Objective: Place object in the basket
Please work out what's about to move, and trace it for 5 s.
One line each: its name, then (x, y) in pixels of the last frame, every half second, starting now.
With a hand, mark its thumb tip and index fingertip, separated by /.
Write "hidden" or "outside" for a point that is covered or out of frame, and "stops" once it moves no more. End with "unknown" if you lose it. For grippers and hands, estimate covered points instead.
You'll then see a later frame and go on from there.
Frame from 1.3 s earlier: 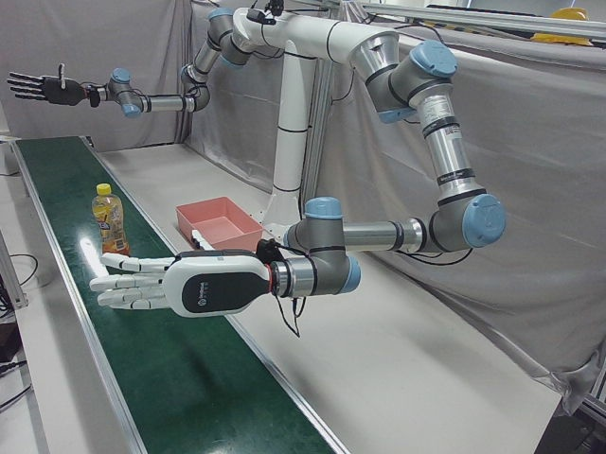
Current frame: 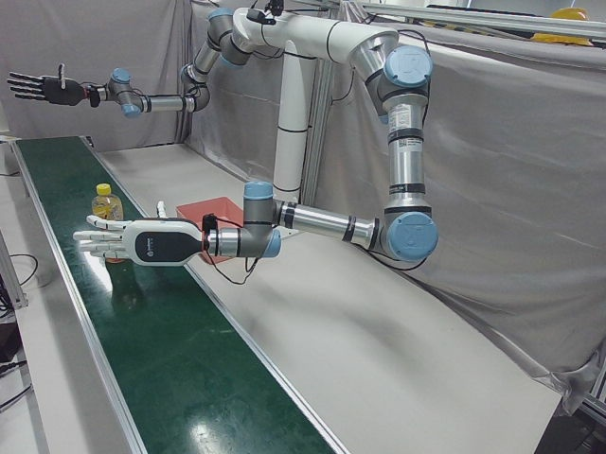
orange drink bottle with yellow cap: (110, 225) (110, 225) (110, 225) (109, 224) (108, 223) (113, 212) (120, 197) (145, 185) (181, 175) (200, 193) (219, 212)
right robot hand: (161, 202)/(88, 219) (153, 204)/(82, 222) (144, 205)/(77, 225) (140, 201)/(77, 219) (136, 197)/(79, 213) (134, 190)/(88, 201) (132, 181)/(100, 186) (154, 173)/(129, 176) (192, 165)/(171, 167) (212, 174)/(183, 181) (231, 183)/(194, 195)

